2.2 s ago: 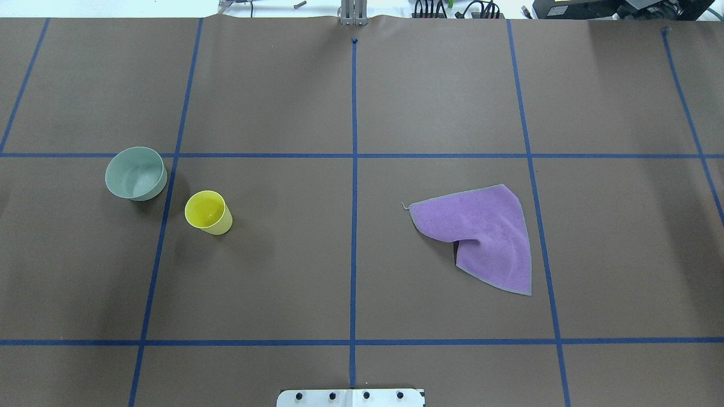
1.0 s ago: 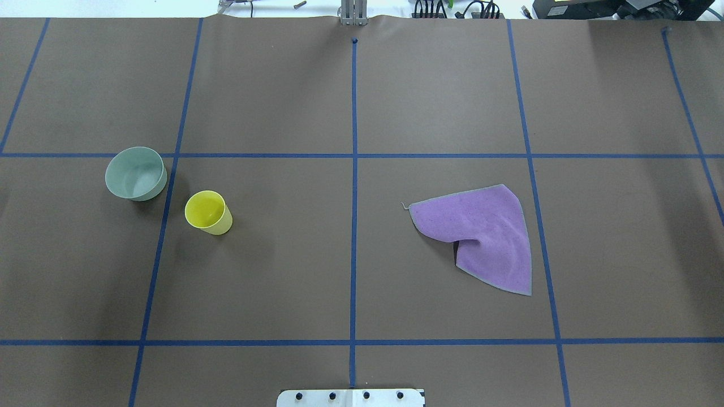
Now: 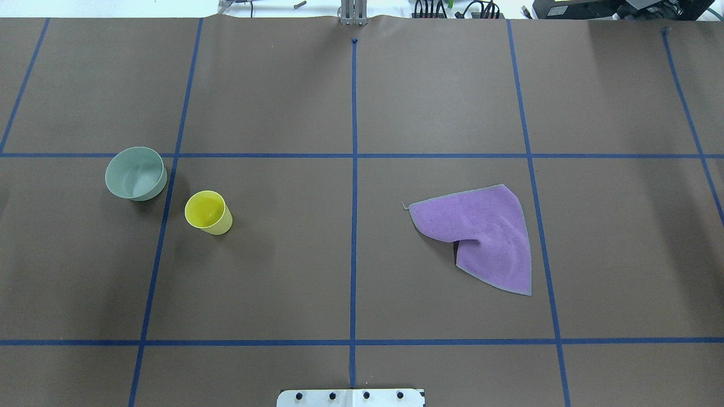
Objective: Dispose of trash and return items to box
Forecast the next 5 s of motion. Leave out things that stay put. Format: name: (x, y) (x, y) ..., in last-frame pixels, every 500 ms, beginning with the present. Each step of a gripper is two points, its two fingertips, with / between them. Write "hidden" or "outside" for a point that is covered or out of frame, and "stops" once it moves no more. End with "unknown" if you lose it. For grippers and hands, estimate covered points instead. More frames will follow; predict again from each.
pale green bowl: (136, 174) (136, 174) (136, 174) (136, 174) (137, 174) (139, 173) (120, 166) (61, 130) hidden hidden hidden
robot's left gripper: outside outside (5, 158)/(49, 149) (74, 168)/(111, 154) (102, 179)/(136, 167) (114, 181)/(129, 176) (107, 182)/(108, 182) (29, 140)/(30, 140) outside outside outside

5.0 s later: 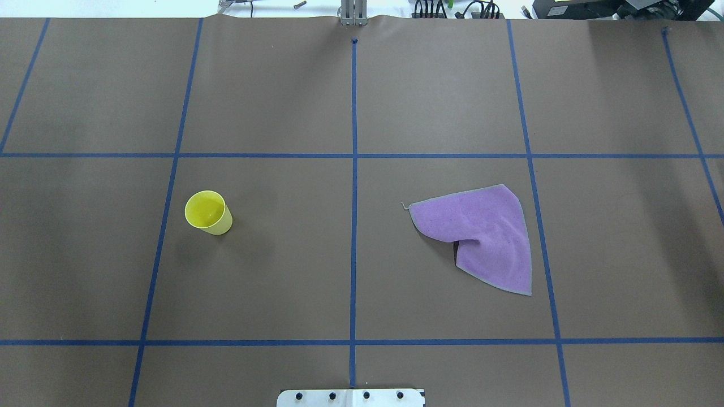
robot's left gripper: outside outside outside outside outside outside outside outside outside/(36, 111) (11, 132)/(53, 113) (20, 136)/(62, 118)
robot's right gripper: outside outside outside outside outside outside (638, 171)/(682, 172) (536, 191)/(578, 194) (483, 223)/(525, 221) (467, 259)/(507, 253) (477, 255)/(504, 250)

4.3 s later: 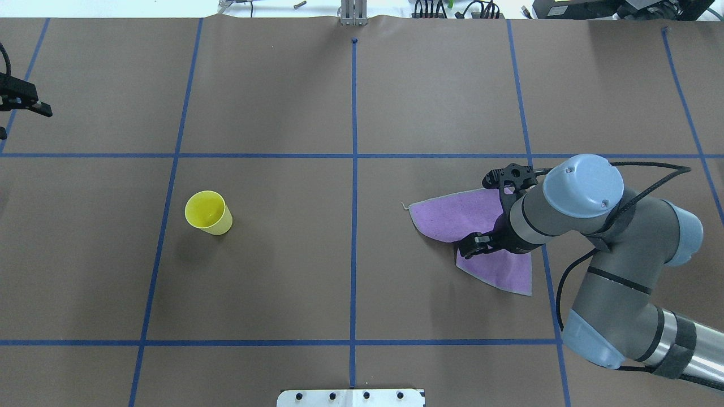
yellow cup: (208, 213) (208, 213) (208, 213) (208, 213) (208, 213) (209, 212) (211, 211) (212, 210) (211, 189) (209, 163) (89, 127)
purple cloth: (481, 234) (480, 231) (480, 227) (482, 216) (521, 192) (564, 173) (610, 168) (655, 163) hidden hidden hidden
robot's left gripper: (6, 132)/(49, 112) (16, 134)/(58, 115) (26, 140)/(68, 123) (58, 154)/(99, 138) (123, 194)/(163, 179) (153, 219)/(193, 206) (170, 223)/(205, 212) (191, 218)/(200, 215) (211, 215)/(212, 215) (193, 170)/(194, 169) (67, 121)/(69, 120)
robot's right gripper: (469, 251)/(510, 246) (469, 259)/(508, 253) (491, 244)/(497, 243) (503, 222)/(505, 222) (546, 188)/(547, 188) (589, 163)/(590, 163) (628, 152)/(629, 152) (687, 152)/(688, 152) outside outside outside

